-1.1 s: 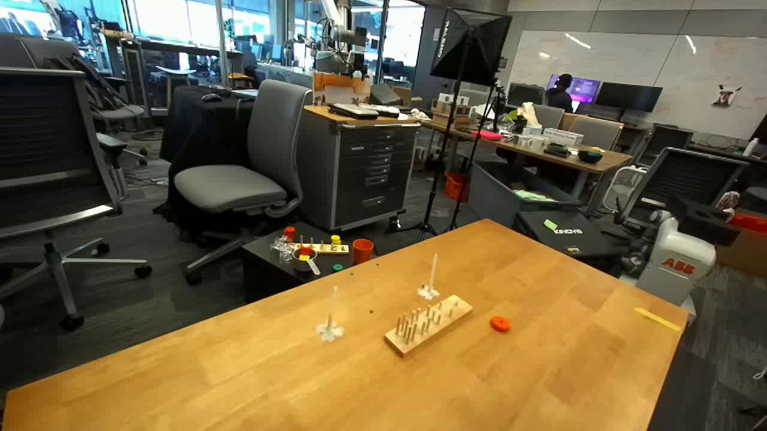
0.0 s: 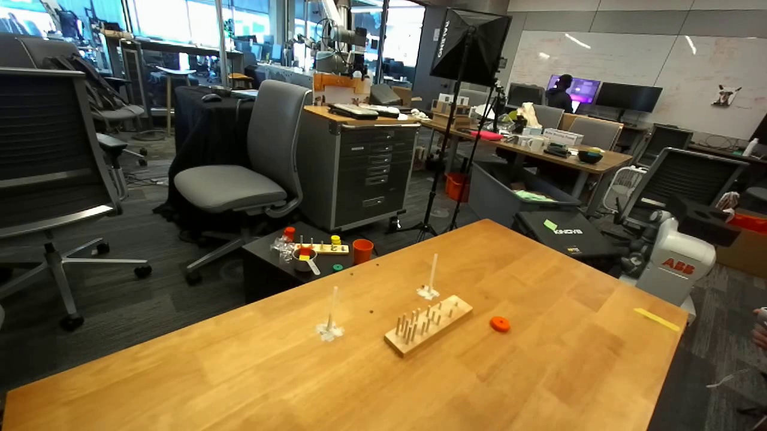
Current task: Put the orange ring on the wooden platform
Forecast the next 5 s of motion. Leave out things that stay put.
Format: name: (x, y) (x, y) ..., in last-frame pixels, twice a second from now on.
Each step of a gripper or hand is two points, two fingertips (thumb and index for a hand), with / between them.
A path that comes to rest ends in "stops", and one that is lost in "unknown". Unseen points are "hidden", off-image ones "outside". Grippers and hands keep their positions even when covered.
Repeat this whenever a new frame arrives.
human hand: (761, 314)/(755, 328) (731, 334)/(714, 344) outside outside (737, 348)/(717, 357) (726, 350)/(706, 361) (736, 356)/(717, 367) (734, 367)/(714, 377) (732, 371)/(710, 380) (733, 369)/(712, 379) (743, 358)/(725, 371)
gripper: outside (707, 218)/(661, 220) (670, 249)/(623, 251) (654, 261)/(608, 261) (595, 285)/(551, 287) (546, 302)/(505, 303) (523, 312)/(481, 310) (525, 319)/(484, 316) (522, 327)/(481, 324) (511, 325)/(481, 324) (507, 321)/(488, 319)

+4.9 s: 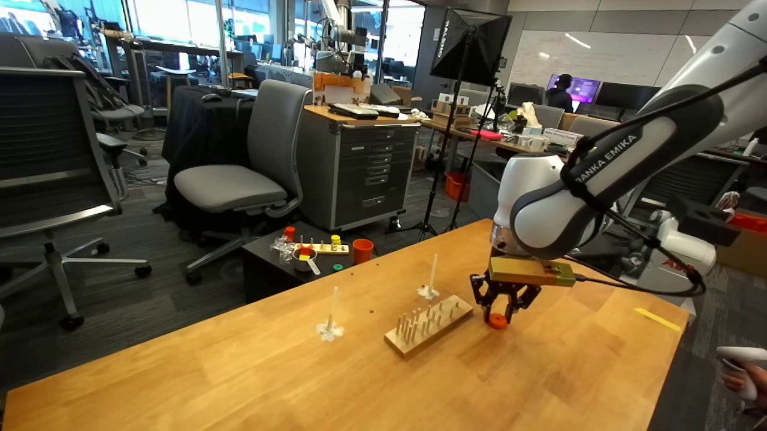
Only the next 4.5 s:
orange ring: (497, 321) (494, 315) (478, 300) (466, 303) (461, 305) (456, 306) (451, 308) (451, 314) stops
human hand: (742, 363)/(724, 376) (751, 330)/(734, 344) (745, 325)/(727, 337) (721, 334)/(701, 345) (715, 339)/(696, 349) (709, 343)/(691, 353) (709, 344)/(690, 354) (717, 348)/(698, 360) (757, 298)/(749, 315) outside
gripper: (506, 321)/(487, 319) (503, 316)/(484, 314) (486, 300)/(467, 297) (474, 304)/(455, 301) (469, 302)/(450, 300) (464, 306)/(446, 304) (459, 308)/(441, 306) (461, 313)/(440, 310) (471, 306)/(431, 302) (501, 273)/(458, 270)

